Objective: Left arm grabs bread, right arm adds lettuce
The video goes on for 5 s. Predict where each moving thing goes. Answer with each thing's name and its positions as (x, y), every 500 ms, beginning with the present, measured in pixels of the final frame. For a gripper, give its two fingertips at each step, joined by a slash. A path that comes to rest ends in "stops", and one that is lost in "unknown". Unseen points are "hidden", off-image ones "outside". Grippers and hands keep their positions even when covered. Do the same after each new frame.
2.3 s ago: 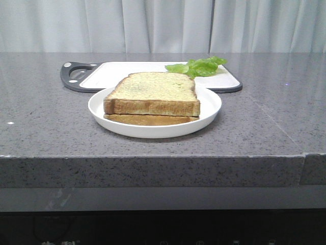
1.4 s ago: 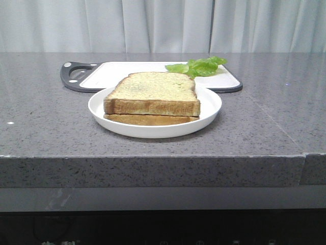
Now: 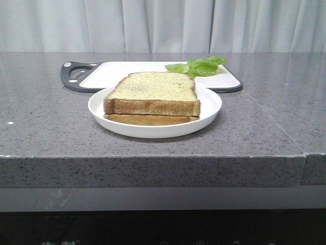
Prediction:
slice of toast bread: (152, 94) (152, 94) (152, 94) (152, 94) (152, 94) (152, 94) (138, 59) (80, 23) (30, 12) (16, 10) (14, 12)
green lettuce leaf: (197, 68) (197, 68) (197, 68) (197, 68) (197, 68) (197, 68) (197, 68) (197, 68) (197, 68) (195, 66) (191, 63)
robot's left gripper: outside outside (23, 23)/(44, 0) (107, 71)/(128, 55) (121, 93)/(141, 78) (128, 93)/(135, 88) (126, 62)/(128, 60) outside outside outside outside
robot's right gripper: outside outside outside outside outside outside outside outside (246, 21)/(268, 34) (212, 54)/(230, 67) (199, 58)/(208, 65)

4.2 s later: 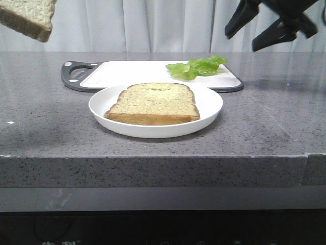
slice of toast bread: (18, 9) (15, 11) (13, 12) (12, 13) (12, 13) (12, 13) (12, 13) (25, 12) (62, 18) (114, 52) (145, 74)
green lettuce leaf: (197, 68) (193, 65) (190, 61) (193, 12) (176, 19) (171, 44) (167, 70) (165, 86) (167, 89) (168, 91) (169, 92)
robot's left gripper: outside outside outside outside outside outside outside outside outside (104, 10)/(106, 7) (123, 75)/(124, 72)
robot's right gripper: (228, 34)/(249, 48) (205, 56)/(221, 69) (201, 58)/(202, 59) outside outside outside (160, 46)/(162, 49) (171, 65)/(188, 82) (217, 53)/(238, 62) outside (270, 8)/(295, 16)

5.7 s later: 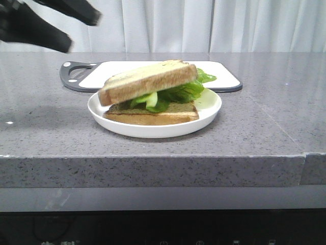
robot's left gripper: (81, 49)/(94, 24) outside outside outside outside outside outside outside outside outside outside

